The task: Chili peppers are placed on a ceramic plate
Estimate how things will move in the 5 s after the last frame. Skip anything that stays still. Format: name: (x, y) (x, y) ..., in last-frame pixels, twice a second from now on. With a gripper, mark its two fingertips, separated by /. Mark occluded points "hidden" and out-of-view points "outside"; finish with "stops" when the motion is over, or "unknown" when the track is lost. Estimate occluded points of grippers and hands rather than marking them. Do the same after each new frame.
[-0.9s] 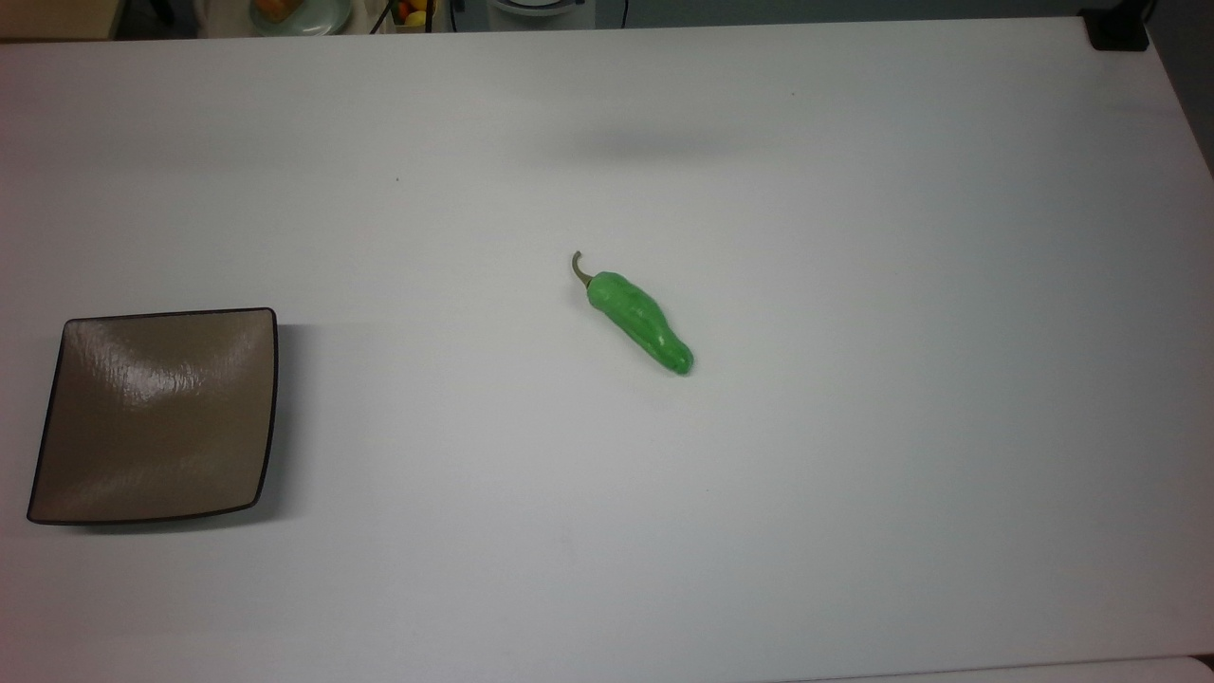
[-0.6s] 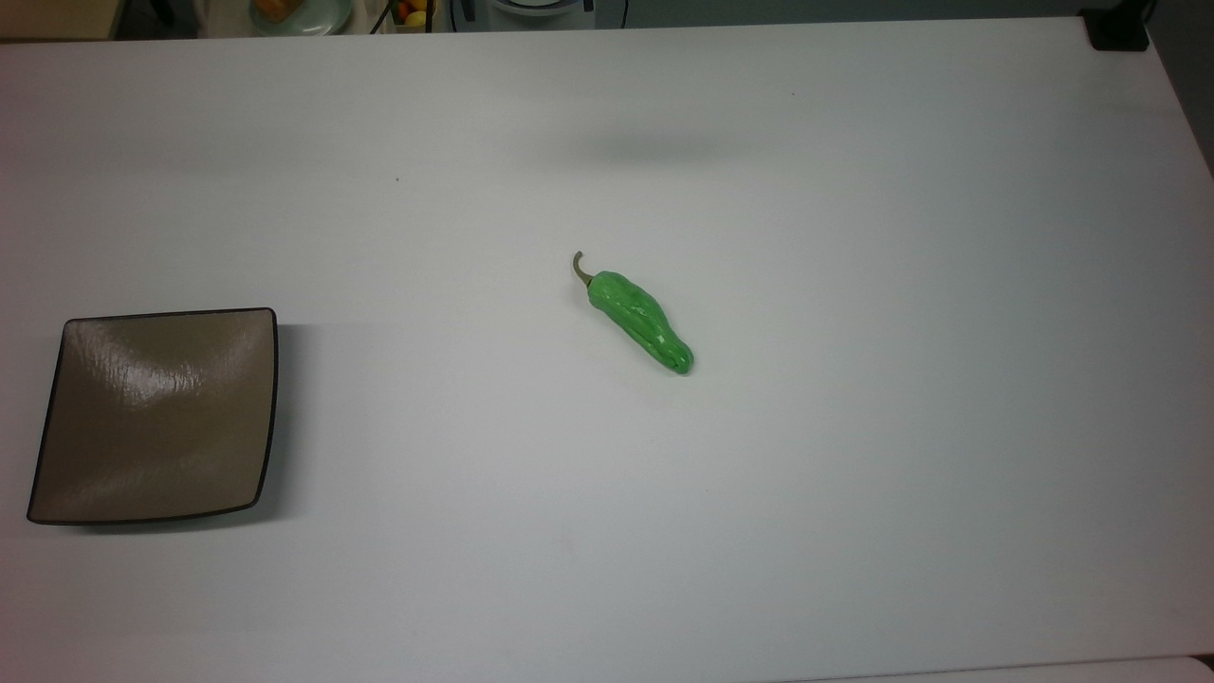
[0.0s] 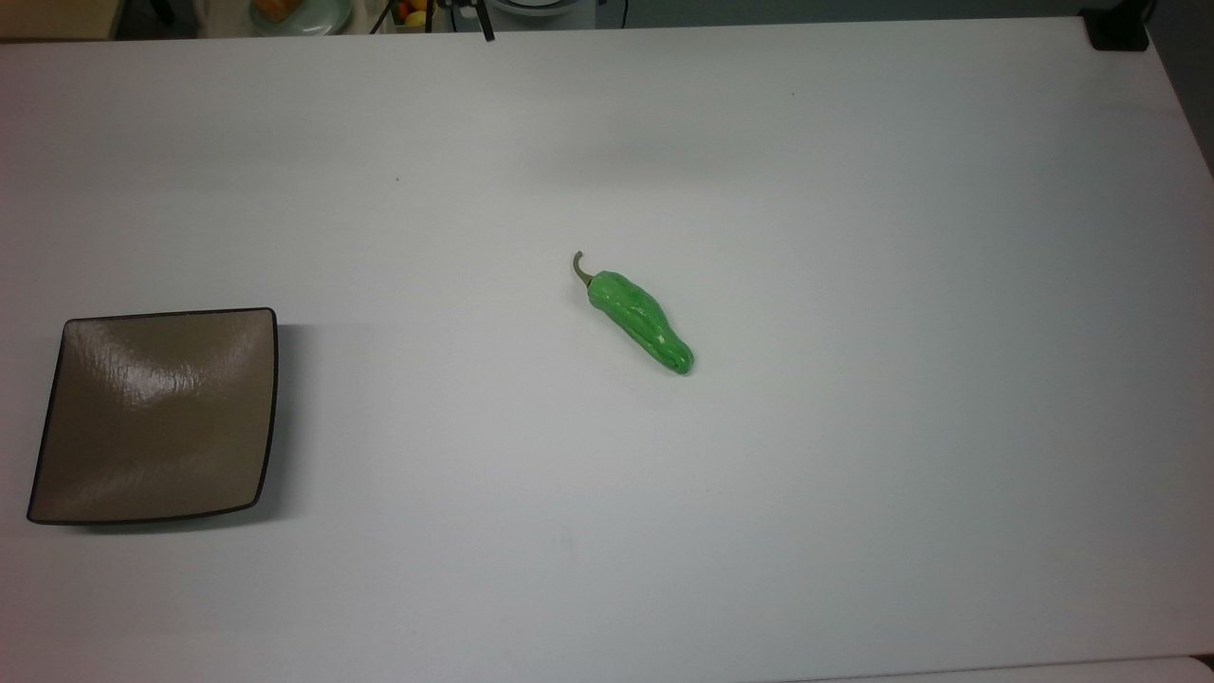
green chili pepper: (637, 319) (637, 319) (637, 319) (637, 319) (637, 319) (637, 319) (637, 319) (638, 319) (640, 320) (631, 304) (553, 251)
gripper: (492, 36)/(592, 4) (508, 89)/(600, 46) (528, 177)/(616, 134) (537, 235)/(620, 194) (569, 286)/(645, 245) (588, 326)/(659, 285) (605, 344)/(670, 304) (612, 343)/(662, 311) (623, 337)/(650, 320) (619, 326)/(647, 309) (535, 258)/(569, 242)

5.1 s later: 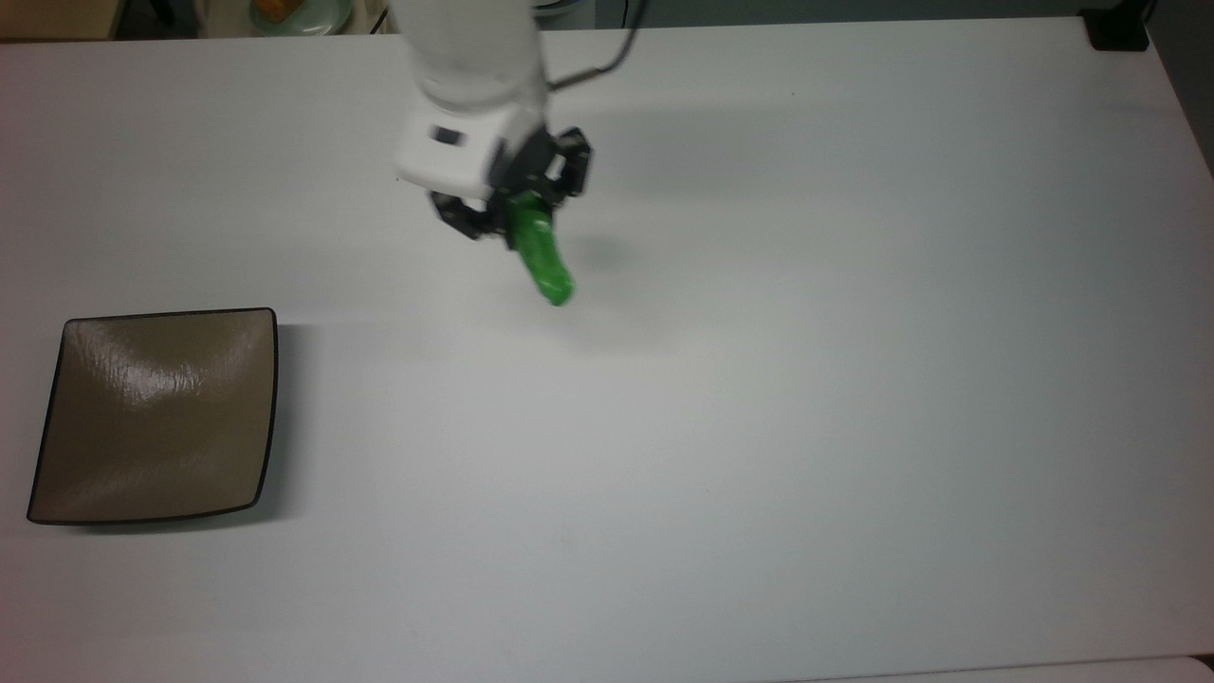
green chili pepper: (533, 239) (412, 236) (272, 276) (170, 330) (153, 380) (150, 413) (156, 428) (160, 431) (155, 429) (146, 424) (144, 423)
gripper: (515, 248)/(549, 233) (393, 236)/(433, 225) (260, 278)/(302, 273) (157, 333)/(199, 331) (136, 387)/(178, 386) (136, 421)/(177, 422) (141, 432)/(182, 433) (129, 429)/(196, 432) (97, 418)/(200, 423) (126, 307)/(235, 310) (289, 67)/(395, 65)

